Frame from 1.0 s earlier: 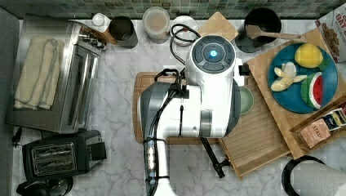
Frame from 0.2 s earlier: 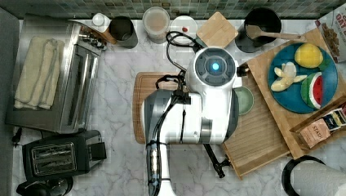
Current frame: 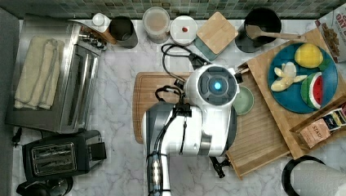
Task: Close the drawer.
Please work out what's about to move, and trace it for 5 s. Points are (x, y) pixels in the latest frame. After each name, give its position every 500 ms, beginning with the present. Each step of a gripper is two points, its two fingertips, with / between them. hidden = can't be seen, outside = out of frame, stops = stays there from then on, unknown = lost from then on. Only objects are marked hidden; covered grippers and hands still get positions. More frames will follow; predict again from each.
wooden drawer with black handle: (243, 122) (243, 122) (243, 122) (243, 122) (243, 122) (243, 122) (243, 122) (245, 122) (248, 120) (256, 116) (276, 106)
small green bowl: (239, 100) (239, 100) (239, 100) (239, 100) (239, 100) (239, 100) (239, 100) (240, 100) (243, 98) (252, 94) hidden
gripper: (194, 95)/(189, 92) (182, 114)/(177, 112) (168, 120)/(163, 121) (175, 131)/(171, 133) (186, 136)/(182, 138) (193, 145)/(190, 147) (194, 135)/(191, 137) (201, 142)/(197, 144) (206, 141)/(202, 143) (218, 140)/(214, 142) (235, 129)/(232, 131)

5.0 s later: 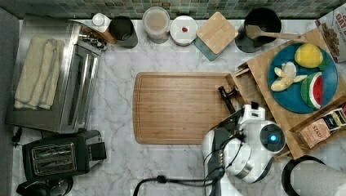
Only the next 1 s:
wooden drawer with black handle: (276, 106) (288, 100) (291, 98)
gripper: (235, 129)/(232, 131) (249, 121)/(246, 123) (252, 119)/(248, 121)

